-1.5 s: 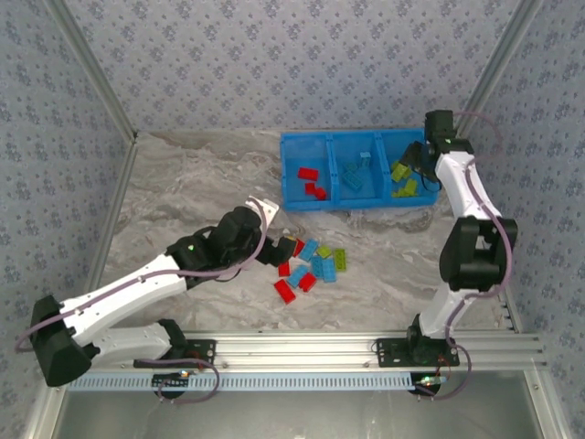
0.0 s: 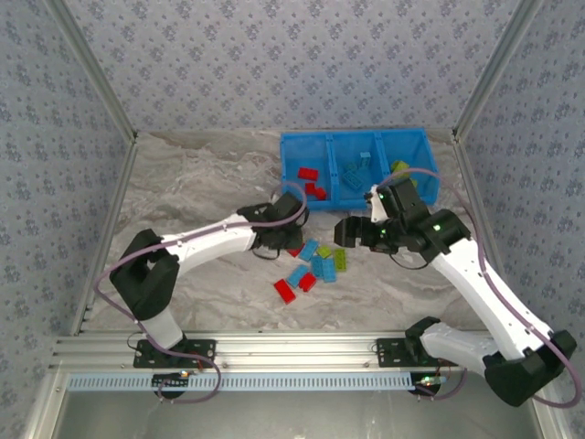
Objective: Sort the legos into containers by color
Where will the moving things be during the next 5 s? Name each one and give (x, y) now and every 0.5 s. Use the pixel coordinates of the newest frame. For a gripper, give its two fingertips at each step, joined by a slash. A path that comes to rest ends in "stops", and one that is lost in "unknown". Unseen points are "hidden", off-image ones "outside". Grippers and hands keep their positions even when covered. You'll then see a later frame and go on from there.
red rectangular brick: (308, 174) hidden hidden (307, 161) stops
long green brick: (340, 260) (340, 260) (340, 260) (340, 260) (340, 260) (350, 254) hidden (404, 162) stops
robot's left gripper: (287, 240)/(295, 240) (308, 163)/(317, 162) (301, 160)/(316, 160) (276, 192)/(296, 202) (276, 240)/(291, 266) (280, 243)/(293, 276) (293, 250)/(300, 288) (276, 241)/(295, 272) (257, 233)/(287, 240) (280, 235)/(303, 234) (307, 234)/(322, 236)
robot's right gripper: (337, 237)/(364, 241) (352, 224)/(380, 230) (356, 220)/(385, 229) (340, 241)/(368, 246) (333, 255)/(351, 258) (342, 254)/(351, 256) (405, 203)/(414, 207) (407, 159)/(420, 165) (397, 168)/(419, 176) (341, 239)/(370, 239) (354, 248)/(385, 250)

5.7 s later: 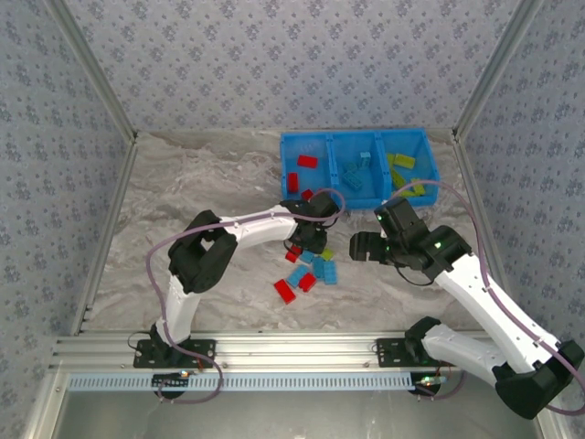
blue rectangular brick: (309, 252) hidden hidden (353, 187) stops
small red brick: (293, 252) (293, 252) (293, 252) (293, 252) (293, 252) (293, 252) (293, 252) hidden hidden hidden (318, 169)
robot's left gripper: (309, 244)/(317, 246) (337, 199)/(345, 201) (366, 148)/(379, 153) (354, 147)/(370, 154) (287, 190)/(306, 198) (277, 243)/(299, 251) (289, 250)/(301, 254) (301, 203)/(309, 206) (306, 158)/(316, 159) (288, 167)/(304, 169) (240, 203)/(259, 216)
robot's right gripper: (357, 248)/(388, 251) (364, 237)/(394, 243) (370, 235)/(400, 242) (374, 239)/(406, 247) (369, 242)/(401, 250) (362, 241)/(394, 249) (362, 246)/(393, 253) (349, 242)/(378, 246) (352, 234)/(381, 238) (354, 231)/(383, 241) (327, 243)/(352, 254)

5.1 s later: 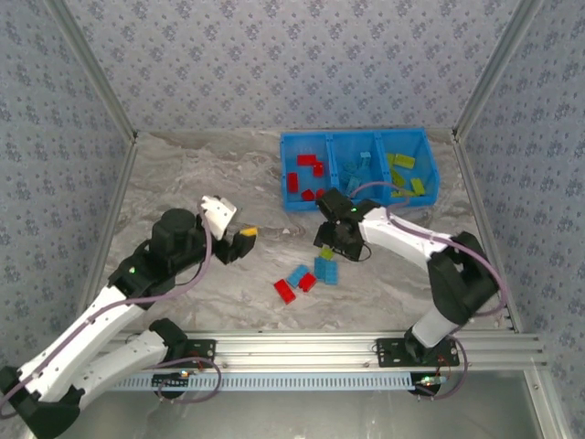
small green brick: (326, 254) (326, 254) hidden hidden (399, 181) (399, 181) (399, 181) (399, 181) (399, 181) hidden (399, 181)
blue rectangular brick: (330, 273) (330, 273) (330, 273) (330, 273) (330, 273) (330, 273) (330, 273) hidden hidden hidden (356, 170)
robot's left gripper: (236, 213)/(255, 229) (237, 234)/(256, 259) (258, 243)/(270, 279) (292, 257)/(298, 297) (276, 241)/(301, 263) (267, 240)/(296, 248) (269, 238)/(298, 251) (267, 240)/(296, 253) (272, 241)/(299, 257) (303, 259)/(316, 288) (276, 241)/(304, 258)
robot's right gripper: (324, 244)/(347, 253) (321, 254)/(332, 257) (336, 220)/(346, 224) (412, 164)/(419, 170) (403, 166)/(418, 177) (367, 227)/(390, 234) (327, 282)/(350, 280) (327, 282)/(345, 279) (343, 276)/(353, 275) (368, 224)/(378, 227) (361, 165)/(372, 168)

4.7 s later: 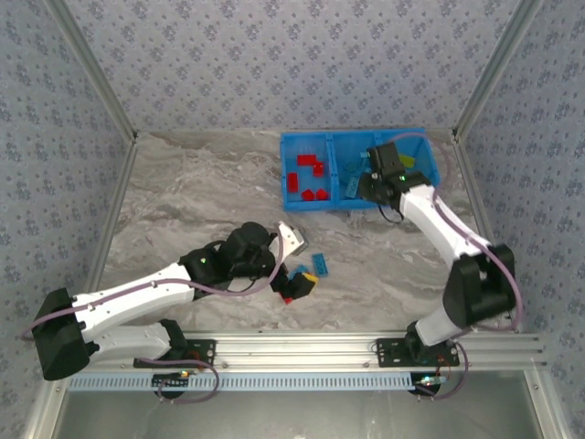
red rectangular brick: (284, 291) (284, 291) (284, 291) (284, 292) (279, 293) (272, 294) hidden (313, 175) (311, 184) stops
robot's left gripper: (299, 251)/(316, 279) (261, 241)/(291, 249) (262, 275)/(284, 268) (274, 293)/(294, 285) (272, 296)/(286, 292) (265, 280)/(273, 278) (288, 183)/(297, 182) (304, 165)/(317, 165) (281, 175)/(296, 175) (222, 224)/(240, 236) (226, 267)/(239, 299)
robot's right gripper: (365, 189)/(374, 191) (359, 162)/(373, 166) (342, 191)/(369, 193) (351, 218)/(381, 220) (351, 219)/(382, 222) (325, 261)/(352, 256) (331, 243)/(361, 239) (344, 239)/(375, 238) (341, 248)/(372, 247) (294, 279)/(323, 259) (288, 284)/(308, 264)

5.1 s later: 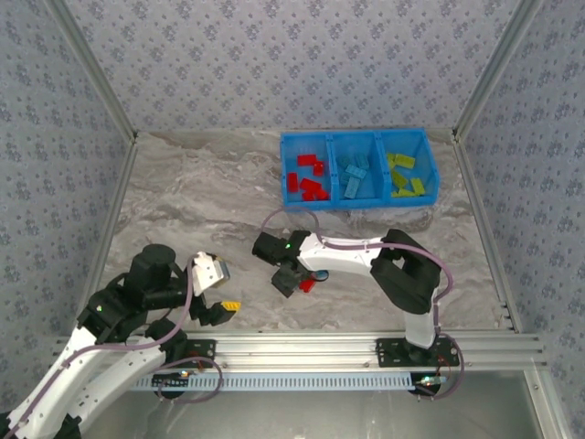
blue rectangular brick: hidden hidden hidden (271, 232) hidden (270, 233) hidden hidden hidden (356, 158) (356, 158)
blue rectangular brick: (320, 267) (320, 266) (320, 266) (349, 266) stops
robot's left gripper: (228, 269)/(240, 302) (230, 268)/(242, 304) (245, 253)/(258, 288) (264, 228)/(284, 255) (236, 227)/(262, 255) (241, 254)/(252, 292) (249, 249)/(261, 287) (282, 225)/(303, 252) (271, 229)/(301, 238) (289, 265)/(319, 278) (309, 283)/(317, 288)
robot's right gripper: (289, 285)/(307, 266) (292, 278)/(304, 266) (297, 252)/(311, 243) (333, 187)/(354, 183) (270, 237)/(296, 234) (263, 233)/(280, 233) (290, 232)/(298, 232) (357, 178)/(366, 181) (351, 155)/(369, 159) (355, 208)/(386, 212) (365, 243)/(399, 250)

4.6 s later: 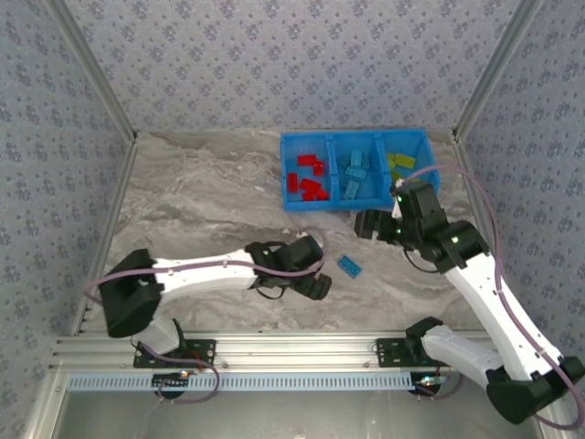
small red brick: hidden hidden (321, 245) hidden hidden hidden (304, 170) stops
blue rectangular brick: (349, 266) (349, 266) (349, 266) (349, 266) (349, 266) (349, 266) (350, 266) (349, 265) hidden hidden (366, 193)
robot's left gripper: (293, 271)/(322, 285) (309, 282)/(317, 287) (311, 250)/(319, 254) (306, 161)/(314, 162) (293, 162)/(308, 164) (257, 186)/(273, 192) (261, 256)/(273, 283) (262, 264)/(271, 295) (275, 243)/(286, 277) (264, 236)/(281, 269) (251, 231)/(276, 258)
robot's right gripper: (361, 222)/(393, 227) (363, 245)/(397, 252) (355, 252)/(383, 262) (362, 236)/(390, 246) (368, 241)/(396, 252) (352, 262)/(386, 265) (342, 270)/(367, 265) (343, 267)/(354, 265) (360, 190)/(369, 192) (362, 165)/(373, 165) (362, 170)/(379, 169)

